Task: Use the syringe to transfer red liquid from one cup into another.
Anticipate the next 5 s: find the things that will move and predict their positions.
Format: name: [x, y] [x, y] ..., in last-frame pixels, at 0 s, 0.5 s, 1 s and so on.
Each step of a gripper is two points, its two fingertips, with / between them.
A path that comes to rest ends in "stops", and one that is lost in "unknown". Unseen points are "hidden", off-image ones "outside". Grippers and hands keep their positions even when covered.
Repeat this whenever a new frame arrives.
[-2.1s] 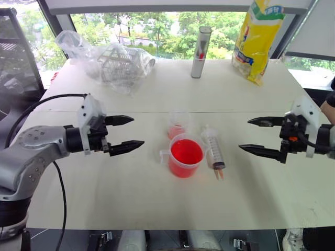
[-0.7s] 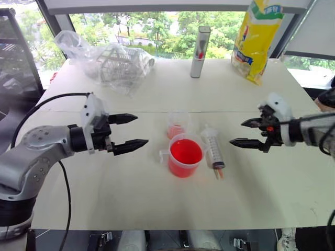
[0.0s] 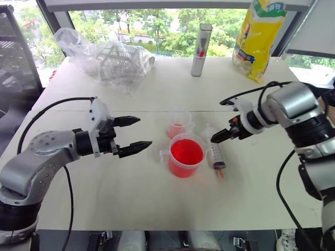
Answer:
clear plastic syringe: [214, 150] [216, 150] [221, 150] [230, 143] [234, 105] [213, 94] [199, 110] [192, 121] [186, 130] [186, 131] [184, 134]
left gripper: [140, 119]/[152, 142] [140, 118]/[153, 141] [141, 116]/[153, 139] [140, 111]/[153, 134] [141, 90]/[153, 113] [152, 52]/[160, 78] [170, 59]/[171, 88] [178, 71]/[175, 103] [186, 84]/[180, 116] [189, 97]/[182, 127] [188, 108]/[182, 130]
right gripper: [213, 137]/[211, 141] [207, 142]/[207, 147] [209, 144]/[212, 150] [217, 138]/[218, 142] [224, 100]/[221, 102] [207, 92]/[196, 98] [195, 107]/[183, 114] [188, 115]/[177, 124] [183, 122]/[172, 133] [183, 123]/[172, 134] [182, 126]/[171, 138]

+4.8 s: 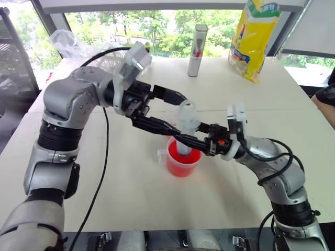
clear plastic syringe: [186, 132] [181, 138] [185, 135] [188, 132] [189, 131] [189, 131] [189, 130] [190, 128] [187, 125] [203, 64] [183, 80]
left gripper: [188, 101]/[181, 132] [187, 117]/[185, 126] [194, 116]/[192, 120] [199, 111]/[197, 116] [201, 109]/[199, 113] [202, 107]/[200, 111] [202, 105]/[201, 110] [200, 96]/[192, 126] [180, 81]/[178, 108] [161, 58]/[164, 82] [159, 54]/[165, 79]
right gripper: [184, 124]/[173, 135] [178, 130]/[168, 142] [182, 126]/[172, 138] [185, 124]/[174, 134] [185, 124]/[175, 134] [185, 125]/[174, 135] [185, 126]/[174, 136] [186, 124]/[176, 133] [184, 123]/[172, 134] [197, 70]/[183, 79] [178, 81]/[169, 88]

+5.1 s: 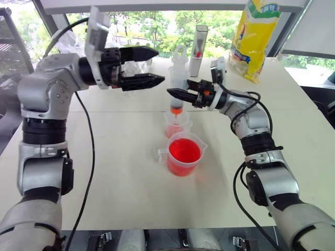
clear plastic syringe: [178, 83] [177, 85] [175, 88] [175, 90] [176, 94] [176, 96] [178, 94] [177, 83] [187, 81] [222, 95] [233, 139]
left gripper: [159, 53]/[165, 78] [176, 46]/[183, 65] [181, 57]/[183, 62] [181, 61]/[182, 65] [181, 69]/[183, 73] [181, 72]/[183, 75] [181, 70]/[184, 79] [165, 65]/[173, 84] [148, 76]/[158, 93] [152, 90]/[162, 109] [151, 95]/[162, 114]
right gripper: [174, 83]/[166, 90] [173, 85]/[165, 92] [171, 86]/[163, 94] [171, 88]/[164, 95] [172, 91]/[164, 98] [173, 91]/[165, 98] [174, 89]/[166, 97] [174, 78]/[166, 85] [182, 77]/[174, 83] [212, 91]/[209, 94] [222, 134]/[221, 138]

